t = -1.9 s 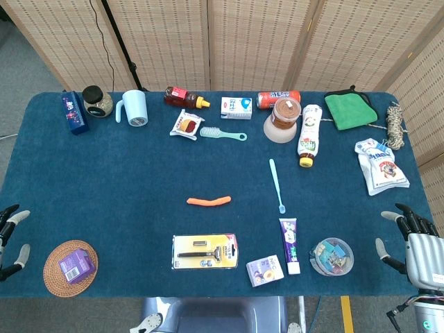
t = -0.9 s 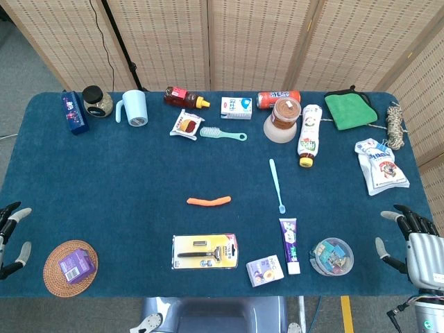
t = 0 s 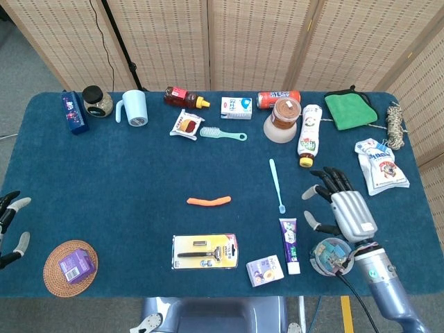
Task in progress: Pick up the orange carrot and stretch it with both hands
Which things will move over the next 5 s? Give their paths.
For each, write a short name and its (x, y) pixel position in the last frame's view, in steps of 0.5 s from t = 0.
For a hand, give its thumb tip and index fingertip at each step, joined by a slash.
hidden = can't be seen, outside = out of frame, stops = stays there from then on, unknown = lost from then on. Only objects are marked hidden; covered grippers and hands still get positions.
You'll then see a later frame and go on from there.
left robot hand: (27, 232)/(31, 199) (28, 227)/(32, 194) (27, 225)/(31, 191) (21, 226)/(25, 193) (14, 228)/(17, 195) (9, 230)/(11, 197) (7, 230)/(9, 197) (6, 230)/(7, 197) (3, 231)/(4, 197) stops
right robot hand: (306, 212)/(302, 198) (268, 208)/(265, 197) (245, 206)/(243, 197) (234, 204)/(233, 197) (228, 203)/(226, 196) (225, 203)/(224, 195) (225, 203)/(225, 196) (224, 204)/(224, 197) (224, 205)/(223, 198) (223, 208)/(224, 202) (222, 210)/(224, 205)

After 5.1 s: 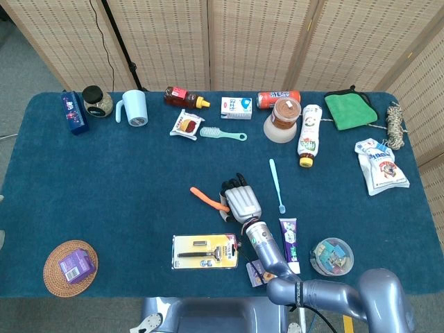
orange stretchy carrot: (209, 200) (212, 202) (214, 205) (212, 207) (205, 212) (205, 216) (206, 218) (207, 219) (208, 219) (210, 214) (208, 207)
left robot hand: (2, 231)/(3, 197) (32, 226)/(39, 195) (89, 208)/(101, 189) (135, 195)/(148, 179) (166, 200)/(179, 185) (181, 203)/(195, 188) (187, 204)/(200, 192) (191, 204)/(200, 198) (192, 203)/(198, 200) (189, 198)/(195, 196) (180, 187)/(186, 187)
right robot hand: (221, 210)/(224, 205) (224, 213)/(227, 209) (227, 219)/(231, 214) (225, 222)/(230, 218) (217, 228)/(222, 223) (216, 232)/(221, 227) (215, 234)/(220, 228) (215, 234)/(221, 230) (217, 233)/(223, 228) (221, 230)/(226, 226) (229, 225)/(233, 222)

